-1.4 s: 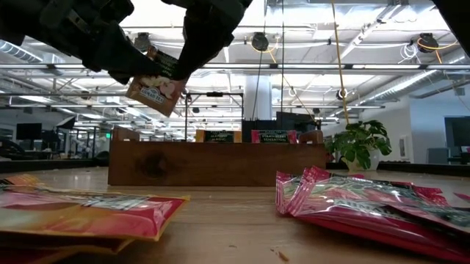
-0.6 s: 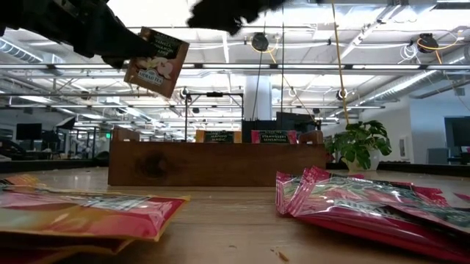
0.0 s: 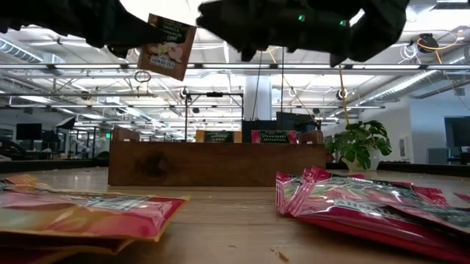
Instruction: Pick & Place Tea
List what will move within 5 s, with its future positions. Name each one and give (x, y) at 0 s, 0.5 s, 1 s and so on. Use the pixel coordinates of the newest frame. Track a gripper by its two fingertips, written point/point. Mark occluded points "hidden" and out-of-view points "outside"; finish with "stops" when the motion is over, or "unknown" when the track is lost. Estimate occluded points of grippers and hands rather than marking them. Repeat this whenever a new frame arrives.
brown vanilla tea packet: (167, 47) (167, 47) (167, 46) (168, 54) (170, 72) (172, 90) (163, 123) (158, 144) (159, 147) stops
robot's left gripper: (166, 35)/(166, 35) (165, 34)/(165, 34) (169, 35)/(169, 35) (168, 36)/(168, 36) (162, 53)/(161, 51) (133, 70)/(123, 66) (113, 41)/(97, 31) (111, 45)/(95, 36) (108, 48)/(92, 38) (94, 47)/(76, 36) (93, 63)/(73, 53)
robot's right gripper: (192, 11)/(194, 22) (189, 20)/(191, 30) (186, 25)/(188, 34) (179, 31)/(179, 34) (183, 59)/(183, 60) (185, 79)/(185, 79) (168, 122)/(168, 122) (169, 128)/(169, 128) (168, 116)/(175, 118) (191, 44)/(195, 54) outside/(293, 4)

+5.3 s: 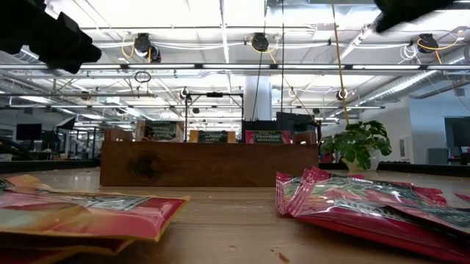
red strawberry tea packet: (448, 218) (448, 218) (448, 218) (448, 218) (448, 218) (449, 218) (451, 218) (446, 207) (435, 186) (433, 183) (433, 183)
robot's left gripper: (101, 54)/(79, 41) (101, 64)/(80, 53) (98, 63)/(75, 52) (98, 64)/(75, 52) (98, 64)/(75, 52) (98, 64)/(75, 53) (97, 70)/(74, 60) (97, 70)/(74, 59) (97, 70)/(74, 59) (98, 69)/(75, 61) (90, 77)/(63, 68)
robot's right gripper: (408, 17)/(390, 25) outside outside/(417, 171) outside/(424, 195) outside/(441, 212) outside/(460, 221) outside (406, 44)/(406, 44) (395, 56)/(394, 56) (364, 65)/(327, 77) (408, 106)/(349, 113)

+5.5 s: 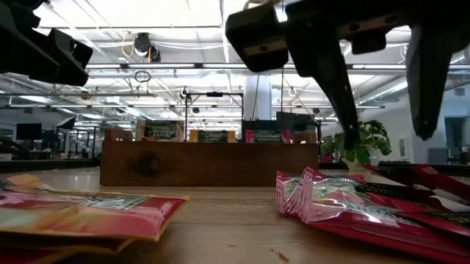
red strawberry tea packet: (433, 183) (434, 184) (439, 191) (444, 198) (445, 197) (447, 198) (449, 198) (458, 203) (446, 199) stops
red strawberry tea packet: (383, 214) (383, 214) (386, 212) (385, 208) (378, 206) stops
red strawberry tea packet: (349, 197) (349, 197) (348, 197) (340, 198) (329, 198) stops
robot's left gripper: (86, 81)/(58, 73) (86, 80)/(57, 73) (86, 81)/(57, 74) (86, 81)/(58, 74) (86, 81)/(57, 74) (83, 87)/(55, 80) (79, 88)/(48, 81) (78, 91)/(47, 85) (79, 91)/(48, 85) (82, 82)/(52, 72) (82, 81)/(52, 72)
robot's right gripper: (422, 139)/(361, 143) (431, 173)/(367, 174) (444, 178)/(387, 182) (449, 177)/(399, 181) (398, 145)/(360, 153) (437, 173)/(401, 184) (444, 187)/(405, 201) (435, 206)/(433, 206) (392, 81)/(392, 81) (361, 94)/(360, 95) (385, 135)/(352, 145)

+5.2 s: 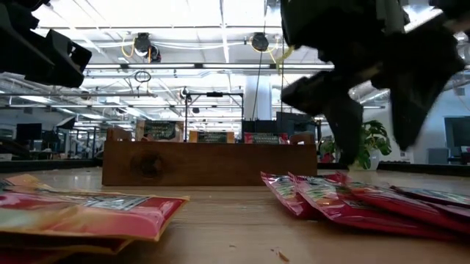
red strawberry tea packet: (443, 198) (445, 200) (449, 202) (445, 179) (440, 156) (405, 177) (408, 194) (408, 194) (411, 194) (414, 193) (397, 185)
red strawberry tea packet: (375, 208) (375, 208) (375, 208) (371, 209) (368, 210) (367, 210) (367, 210) (367, 210) (368, 210) (372, 210) (375, 198)
robot's left gripper: (82, 82)/(51, 73) (81, 86)/(50, 79) (81, 86)/(50, 79) (81, 86)/(50, 78) (82, 85)/(53, 78) (82, 85)/(53, 78) (99, 59)/(75, 43) (204, 35)/(190, 31) (331, 79)/(317, 105) (341, 135)/(315, 175) (342, 142)/(312, 177)
robot's right gripper: (396, 154)/(350, 163) (431, 180)/(382, 188) (456, 227)/(415, 227) outside (391, 123)/(391, 123) (327, 91)/(327, 91) (322, 89)/(322, 89) (375, 105)/(375, 105) (394, 129)/(393, 129) (401, 180)/(389, 180) (382, 208)/(375, 207)

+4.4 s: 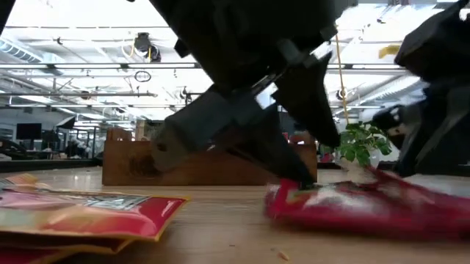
red strawberry tea packet: (417, 191) (404, 199) (379, 142) (380, 142) (372, 141) (357, 78) (343, 14) (344, 1) (344, 3) (331, 3) (315, 4)
red strawberry tea packet: (371, 210) (375, 208) (376, 171) (367, 176) (369, 182) (380, 188) (391, 195) stops
red strawberry tea packet: (330, 203) (325, 198) (337, 192) (348, 195) (344, 194) (336, 197) (328, 200) stops
robot's left gripper: (336, 141)/(311, 181) (346, 137)/(319, 172) (340, 169)/(311, 207) (338, 174)/(319, 206) (318, 179)/(317, 180) (308, 61)/(307, 63) outside outside outside outside outside
robot's right gripper: (410, 171)/(397, 172) (387, 204)/(379, 203) (372, 213)/(367, 212) (363, 208)/(359, 207) (355, 197)/(352, 196) (355, 92)/(346, 95) outside outside/(311, 31) outside/(286, 4) outside outside

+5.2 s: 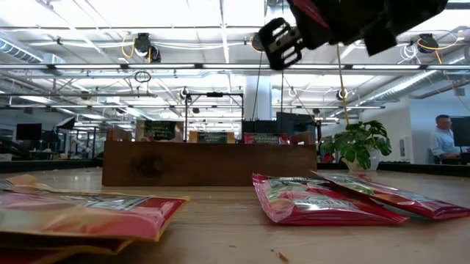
red strawberry tea packet: (309, 4) (282, 26) (297, 45) (282, 45) (267, 47) (257, 47) (257, 47) (255, 55) (252, 61) (251, 84) (262, 105)
robot's left gripper: outside outside outside (216, 18)/(211, 7) (240, 13)/outside (242, 33)/(242, 23) (244, 34)/(244, 34) (242, 45)/(242, 45) (242, 47)/(242, 47) (240, 51)/(240, 50) (212, 33)/(210, 27)
robot's right gripper: outside (281, 37)/(281, 37) (294, 52)/(294, 52) (275, 51)/(275, 51) (255, 56)/(255, 56) (254, 55)/(254, 55) (254, 57)/(254, 57) (261, 40)/(261, 41) (254, 38)/(253, 41) (252, 63)/(252, 63) (266, 99)/(266, 99)

